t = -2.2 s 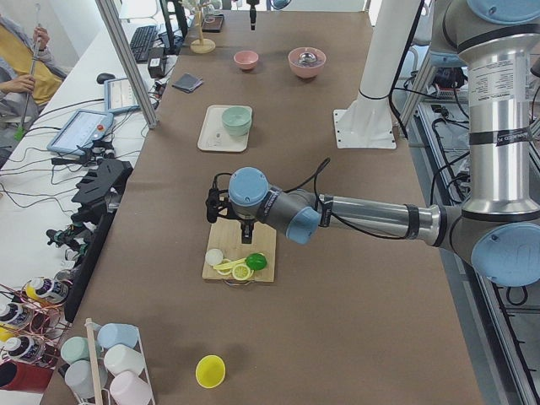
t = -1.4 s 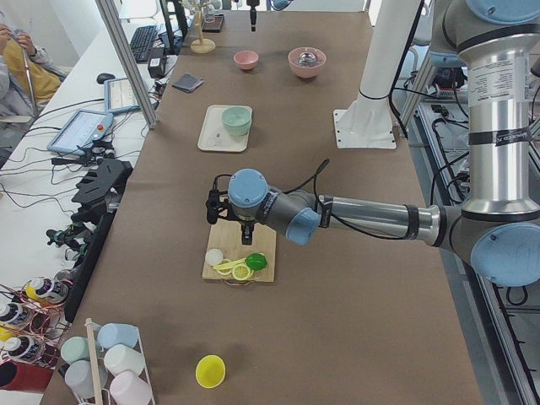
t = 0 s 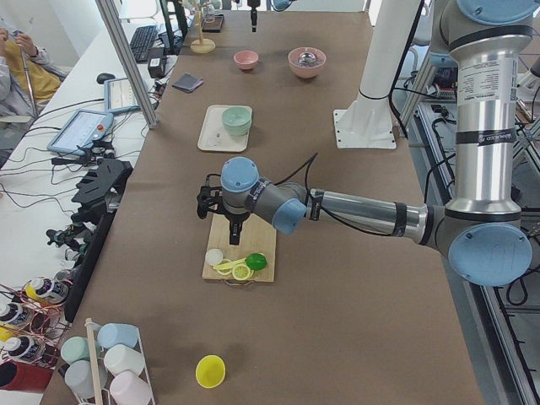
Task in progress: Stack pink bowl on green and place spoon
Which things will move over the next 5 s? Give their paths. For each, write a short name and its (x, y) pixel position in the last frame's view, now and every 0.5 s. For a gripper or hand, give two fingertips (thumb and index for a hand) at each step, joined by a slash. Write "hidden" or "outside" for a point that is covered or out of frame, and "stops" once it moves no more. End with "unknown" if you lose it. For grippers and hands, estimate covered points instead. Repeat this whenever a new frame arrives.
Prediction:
small pink bowl: (246, 60) (246, 60) (246, 60) (246, 60) (246, 60) (246, 60) (246, 60) (246, 60) (243, 62) (238, 66) (233, 70)
left gripper: (234, 245)/(234, 241) (236, 252)/(236, 248) (237, 254)/(237, 250) (237, 245)/(237, 241) (237, 236)/(237, 233) (239, 231)/(239, 228) (242, 230)/(242, 227) (245, 229)/(245, 225) (246, 225)/(246, 222) (244, 219)/(244, 216) (243, 213)/(243, 210)
right gripper: (254, 32)/(254, 30) (253, 29)/(253, 27) (254, 27)/(254, 25) (255, 27)/(255, 26) (256, 28)/(256, 26) (255, 33)/(255, 31) (253, 42)/(253, 40) (250, 52)/(251, 49) (247, 58)/(248, 55) (243, 62)/(244, 59) (239, 65)/(240, 63)
hand on the left: (6, 31)/(8, 35) (11, 32)/(14, 36) (15, 32)/(18, 37) (16, 33)/(19, 37) (16, 34)/(19, 38) (15, 35)/(17, 39) (11, 35)/(14, 40) (8, 36)/(10, 40) (7, 36)/(10, 40) (10, 36)/(13, 40) (13, 36)/(15, 40)

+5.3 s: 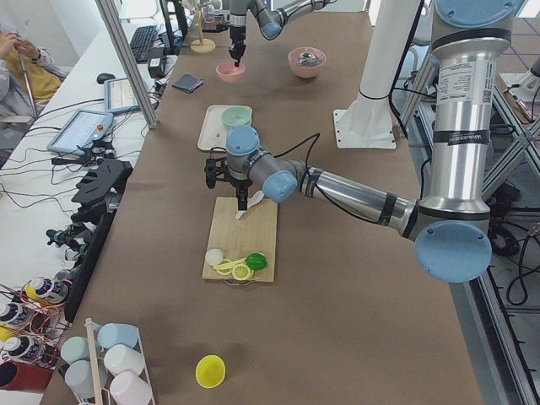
small pink bowl: (230, 72) (232, 87) (234, 103) (235, 111) stops
white spoon: (251, 203) (251, 203) (251, 203) (251, 203) (251, 203) (250, 198) (247, 180) (235, 141) (229, 116) (230, 112) (233, 113)
left gripper: (242, 210)/(242, 207) (243, 208)/(244, 205) (245, 207)/(246, 203) (247, 206)/(248, 203) (250, 207)/(253, 203) (251, 202)/(255, 199) (249, 184)/(252, 181) (238, 144)/(241, 142) (229, 118)/(233, 116) (226, 132)/(230, 129) (227, 161)/(229, 158)
right gripper: (236, 67)/(238, 65) (239, 82)/(241, 80) (242, 97)/(243, 95) (242, 104)/(246, 101) (240, 102)/(249, 99) (239, 99)/(251, 96) (239, 96)/(251, 93) (241, 79)/(251, 75) (244, 65)/(253, 60) (247, 54)/(252, 50) (248, 45)/(251, 42)
hand on the left: (14, 35)/(17, 40) (15, 36)/(18, 40) (16, 37)/(19, 41) (13, 37)/(16, 41) (7, 37)/(9, 41) (2, 36)/(4, 40) (2, 37)/(5, 40) (2, 37)/(4, 40) (1, 37)/(4, 40) (10, 48)/(13, 52) (24, 64)/(28, 68)

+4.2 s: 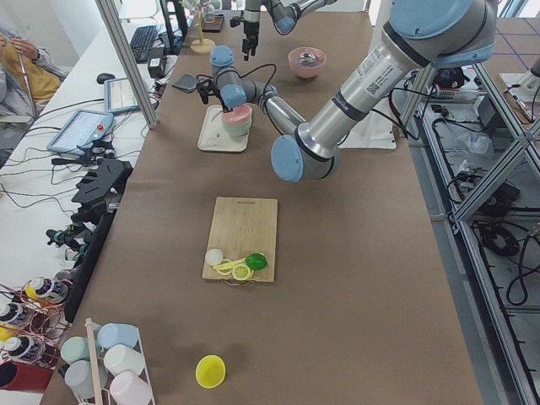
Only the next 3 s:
reacher stick with green handle: (27, 81) (30, 80) (33, 80) (35, 79) (30, 79) (29, 75) (30, 67)
left gripper: (226, 112)/(231, 110) (226, 141)/(230, 139) (227, 171)/(228, 167) (228, 205)/(228, 201) (234, 256)/(235, 252) (235, 281)/(236, 276) (232, 285)/(233, 281)
right gripper: (246, 61)/(253, 56) (247, 51)/(252, 47) (249, 42)/(251, 39) (250, 33)/(250, 30) (253, 25)/(253, 23) stops
hand on the left: (1, 37)/(3, 40) (15, 53)/(18, 57) (28, 69)/(33, 74) (38, 79)/(44, 84) (37, 65)/(42, 70) (35, 61)/(39, 66) (33, 65)/(37, 69)
hand on the right: (13, 42)/(9, 38) (20, 44)/(17, 40) (27, 46)/(25, 42) (32, 48)/(32, 43) (34, 46)/(36, 41) (34, 47)/(37, 42) (33, 50)/(36, 45)

